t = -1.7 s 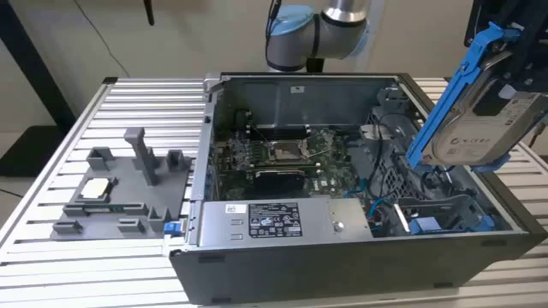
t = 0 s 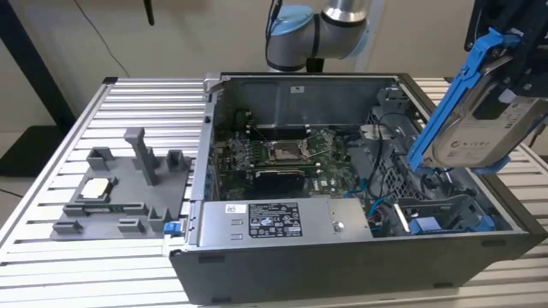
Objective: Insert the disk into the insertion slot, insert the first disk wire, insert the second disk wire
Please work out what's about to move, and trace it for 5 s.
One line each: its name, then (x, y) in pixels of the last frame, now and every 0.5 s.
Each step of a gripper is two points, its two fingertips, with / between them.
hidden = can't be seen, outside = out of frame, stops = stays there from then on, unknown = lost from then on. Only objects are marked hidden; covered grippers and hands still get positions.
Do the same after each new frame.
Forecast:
hard disk in blue caddy: (482, 114) (480, 121) (478, 128) (474, 137) (471, 146) (467, 154) (466, 158) (464, 162) (462, 166) (460, 170) (457, 175)
gripper: (469, 103)/(483, 116) (468, 110)/(482, 124) (468, 119)/(481, 132) (467, 128)/(480, 143) (464, 136)/(477, 151) (461, 143)/(474, 158) (459, 147)/(472, 162) (459, 149)/(471, 164) (458, 153)/(470, 168) (457, 159)/(468, 173) (454, 164)/(464, 179)

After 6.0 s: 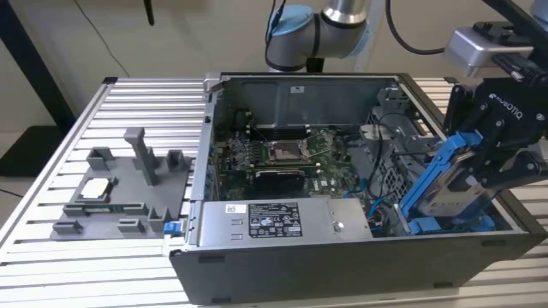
hard disk in blue caddy: (452, 185) (451, 186) (451, 187) (450, 189) (447, 193) (444, 201) (440, 208) (436, 215) stops

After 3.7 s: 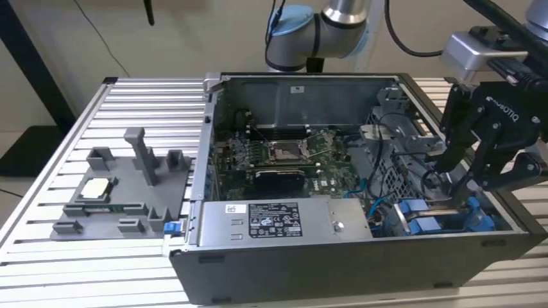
gripper: (443, 170)/(459, 193) (445, 165)/(461, 189) (445, 164)/(462, 188) (446, 162)/(463, 185) (448, 160)/(464, 183) (450, 156)/(467, 179) (452, 153)/(469, 176) (454, 150)/(471, 173) (454, 146)/(472, 169) (450, 142)/(467, 164) (449, 143)/(466, 165)

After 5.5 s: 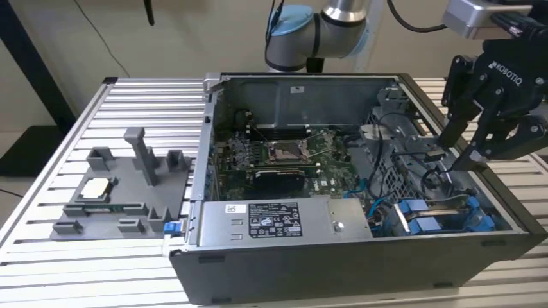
gripper: (444, 145)/(460, 167) (438, 148)/(453, 168) (435, 150)/(449, 170) (433, 151)/(447, 172) (431, 153)/(445, 173) (430, 152)/(443, 172) (429, 149)/(442, 169) (427, 150)/(441, 170) (427, 150)/(440, 170) (429, 154)/(437, 166) (430, 156)/(436, 164)

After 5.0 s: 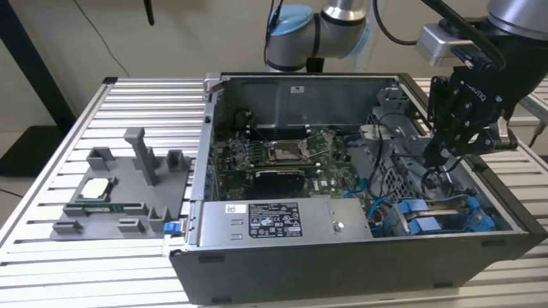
gripper: (430, 156)/(436, 164) (431, 157)/(435, 162) (431, 157)/(434, 162) (431, 157)/(434, 162) (431, 158)/(434, 162) (432, 162)/(435, 167) (434, 166)/(437, 171) stops

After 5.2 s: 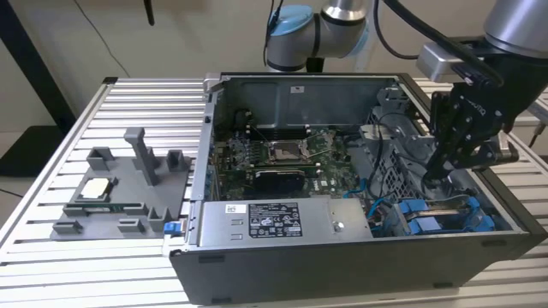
gripper: (435, 170)/(438, 175) (434, 172)/(438, 177) (435, 175)/(438, 180) (435, 178)/(438, 183) (435, 181)/(439, 185) (438, 182)/(441, 186) (439, 181)/(443, 186) (441, 183)/(445, 188) stops

